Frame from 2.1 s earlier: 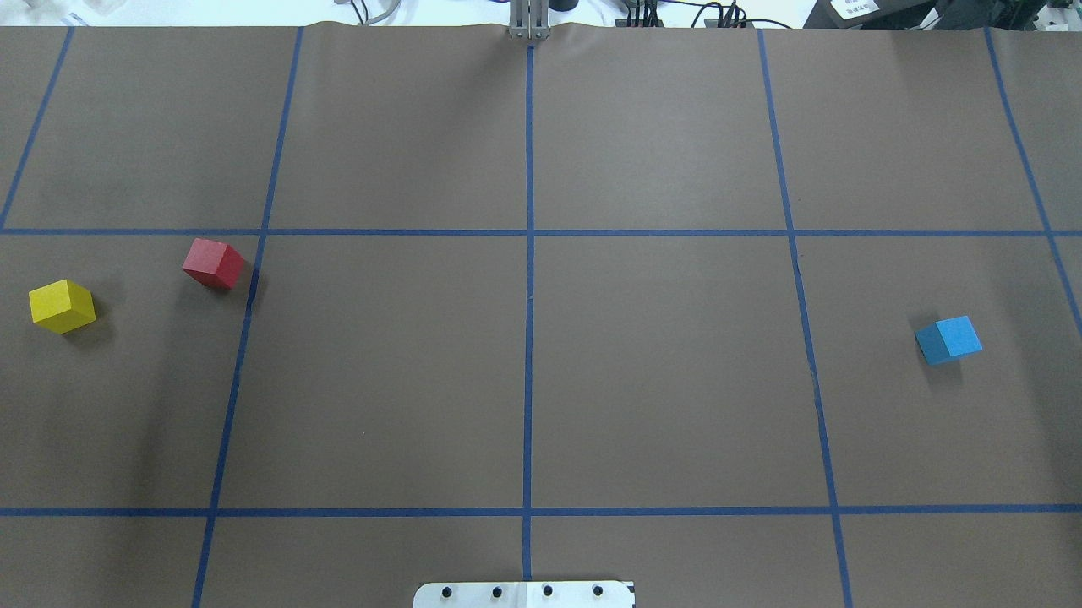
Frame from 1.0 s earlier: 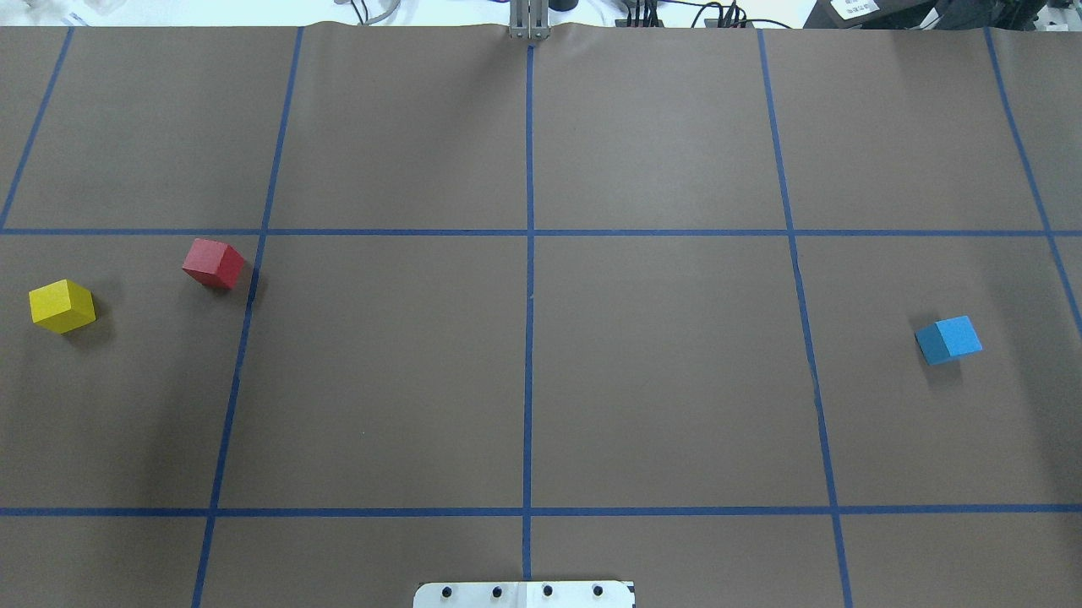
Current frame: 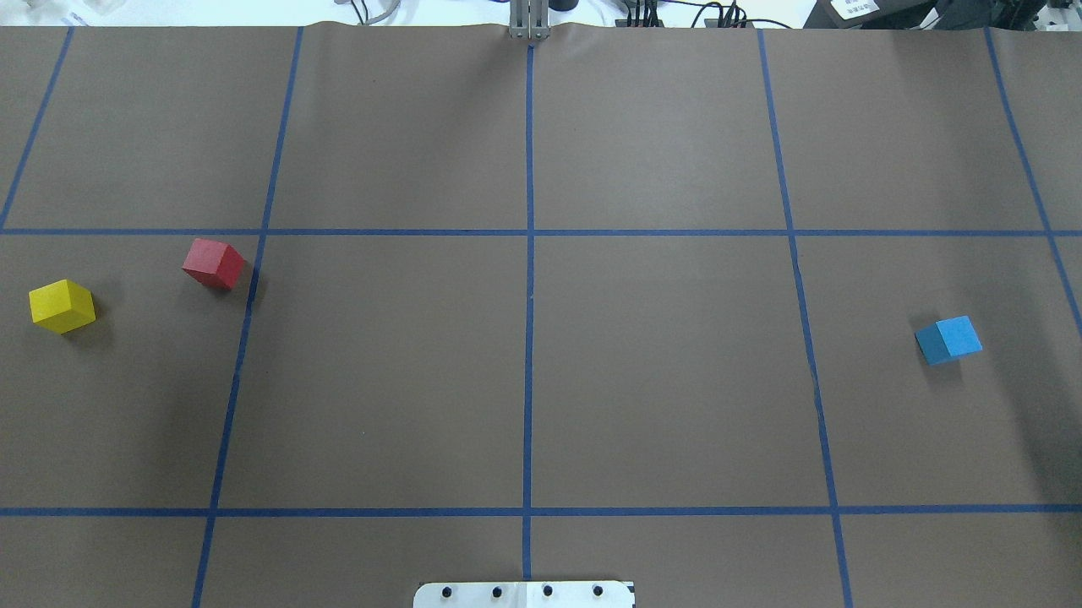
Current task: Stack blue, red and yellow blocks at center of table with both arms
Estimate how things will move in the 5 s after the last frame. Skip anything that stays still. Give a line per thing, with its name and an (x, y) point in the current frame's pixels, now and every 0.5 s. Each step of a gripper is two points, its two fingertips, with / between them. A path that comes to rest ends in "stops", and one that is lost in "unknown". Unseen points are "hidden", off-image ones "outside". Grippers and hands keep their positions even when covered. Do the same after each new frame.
blue block: (948, 339) (948, 339) (948, 339) (948, 339) (948, 339) (933, 332) (864, 303) (752, 259) (593, 255) (528, 279) (522, 287)
robot's right gripper: outside (1040, 258)/outside (954, 309)/(1015, 300) (931, 336)/(987, 325) (921, 349)/(975, 336) (916, 345)/(946, 336) (862, 310)/(893, 302) (733, 256)/(768, 253) (564, 248)/(600, 252) (508, 280)/(542, 284) (496, 288)/(538, 293)

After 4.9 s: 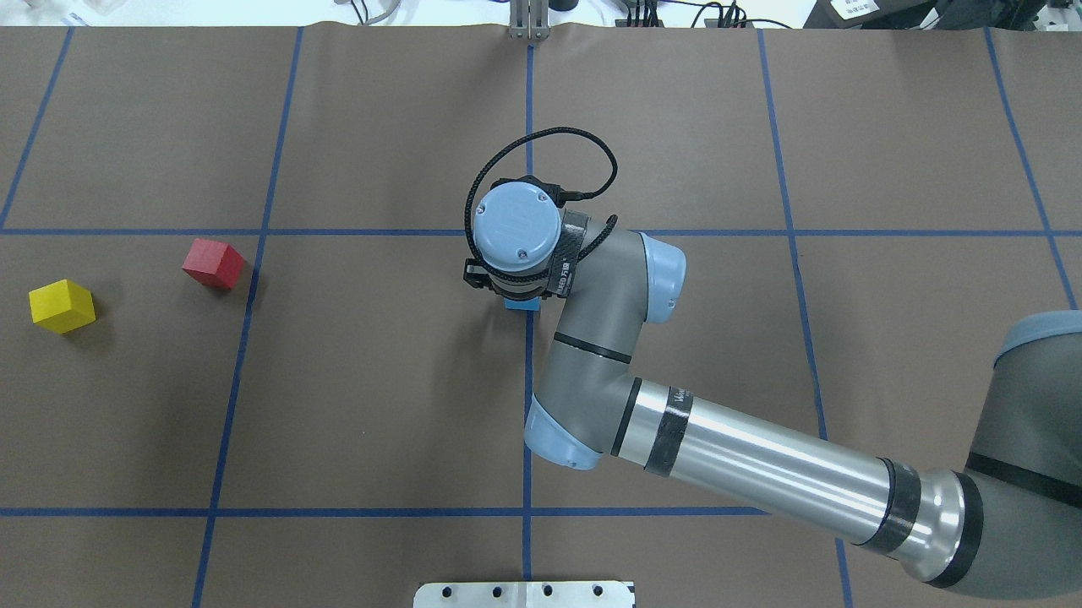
red block: (213, 263) (213, 263) (213, 263) (213, 263) (213, 263) (213, 263) (213, 263) (222, 257) (292, 227) (406, 231) (485, 256)
robot's left gripper: outside outside outside (60, 137)/(110, 158) (184, 207)/(237, 225) (192, 237)/(245, 256) (197, 248)/(243, 265) (216, 249)/(247, 260) (280, 206)/(316, 216) (416, 219)/(454, 224) (479, 252)/(517, 257)
robot's right gripper: (498, 289)/(537, 293) (495, 250)/(558, 259) (627, 130)/(694, 136) (864, 89)/(930, 80) (1062, 141)/outside outside outside outside outside outside outside

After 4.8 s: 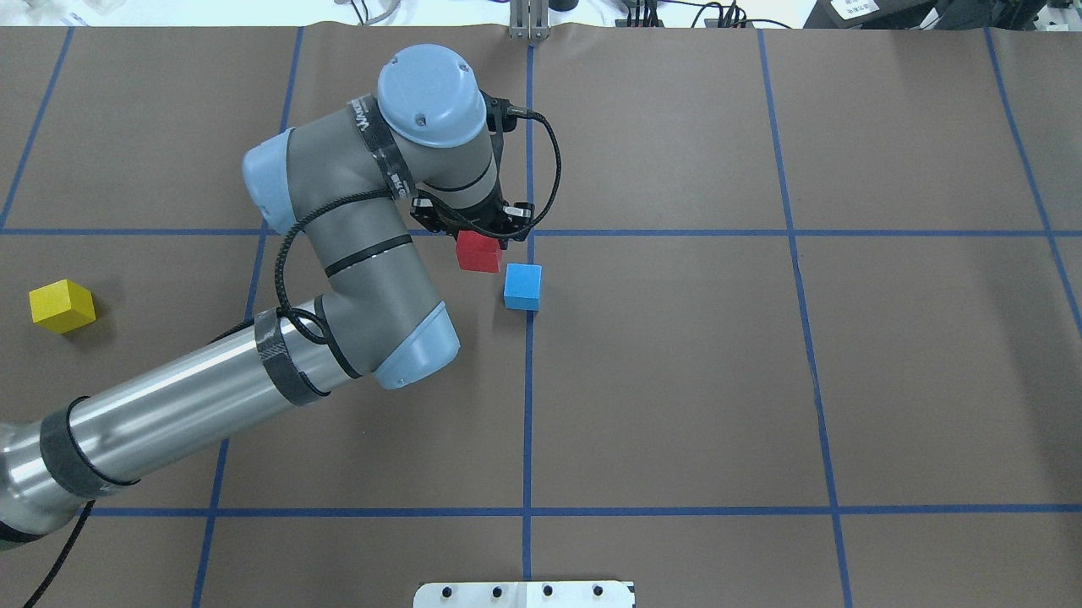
red block: (478, 250) (495, 265) (511, 278) (514, 275) stops
robot's left gripper: (465, 240)/(503, 244) (490, 265)/(527, 271) (500, 269)/(536, 275) (509, 265)/(546, 271) (507, 265)/(543, 271) (505, 261)/(541, 267) (505, 261)/(541, 267) (506, 262)/(542, 268) (507, 263)/(543, 269) (499, 261)/(551, 270) (488, 239)/(552, 249)

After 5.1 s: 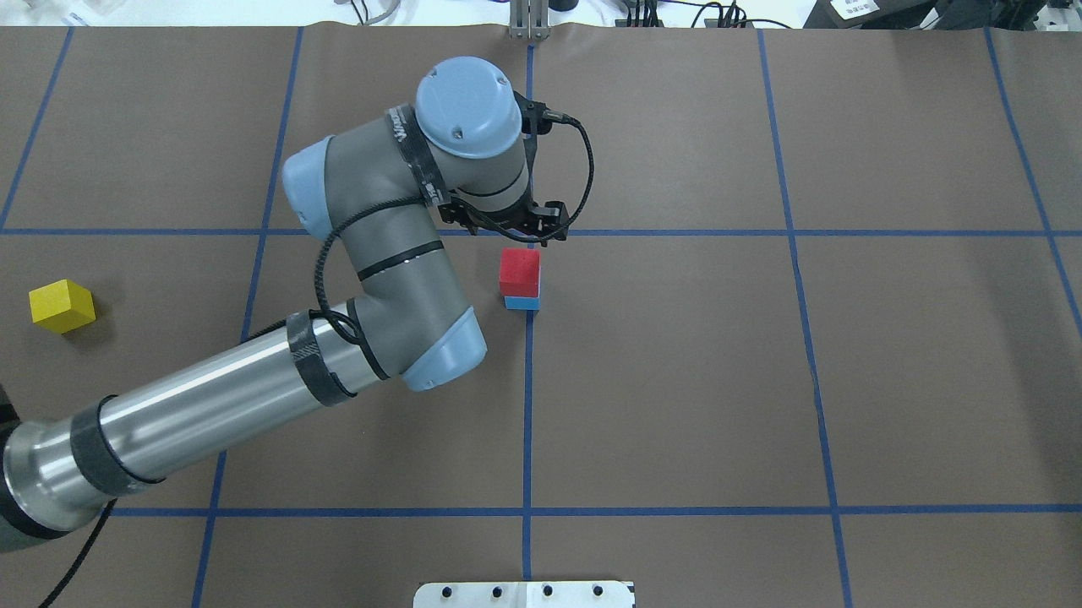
yellow block: (63, 306) (63, 306) (63, 306) (63, 306) (63, 306) (64, 305) (65, 304) (66, 304) (67, 298) (91, 282) (185, 216)
robot's left gripper: (480, 231)/(544, 242) (340, 190)/(398, 212) (161, 186)/(210, 221) (58, 242)/(93, 288) (19, 275)/(42, 328) (31, 273)/(51, 325) (43, 268)/(63, 318) (48, 268)/(68, 316) (53, 278)/(69, 315) (84, 272)/(100, 296) (174, 206)/(201, 221)

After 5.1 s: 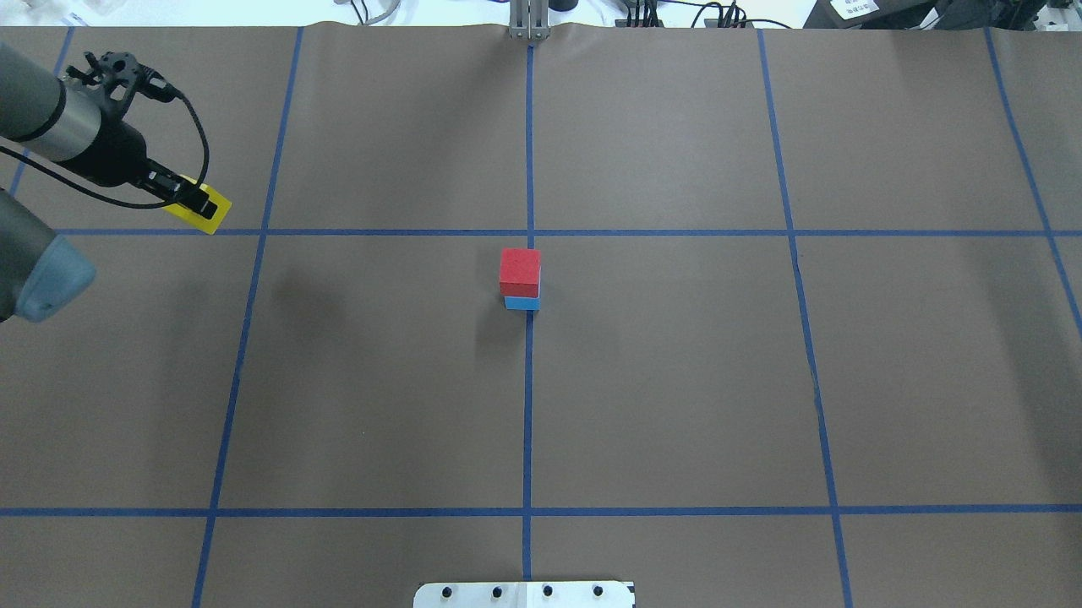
yellow block: (200, 206) (341, 211) (465, 233) (523, 260) stops
robot's left gripper: (190, 200)/(218, 214) (330, 205)/(365, 213) (452, 230)/(491, 233) (506, 258)/(546, 260) (504, 261)/(543, 263) (496, 261)/(536, 263) (499, 261)/(538, 263) (497, 260)/(537, 261) (491, 257)/(547, 259) (480, 238)/(550, 244) (322, 191)/(391, 213)

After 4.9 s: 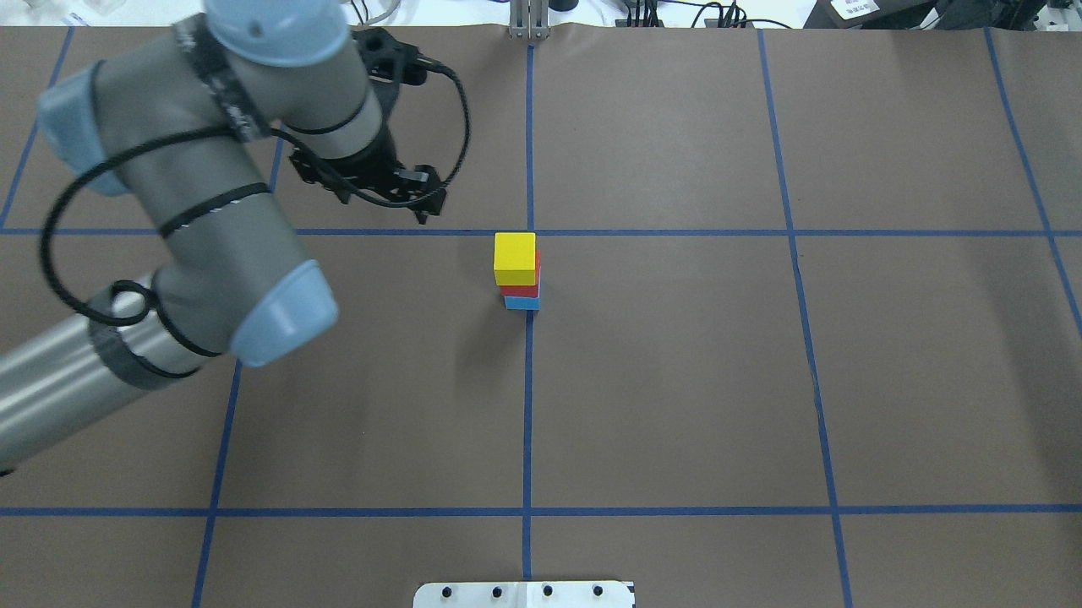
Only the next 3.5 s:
robot's left gripper: (352, 197)/(422, 216) (89, 148)/(151, 183) outside outside outside outside outside outside

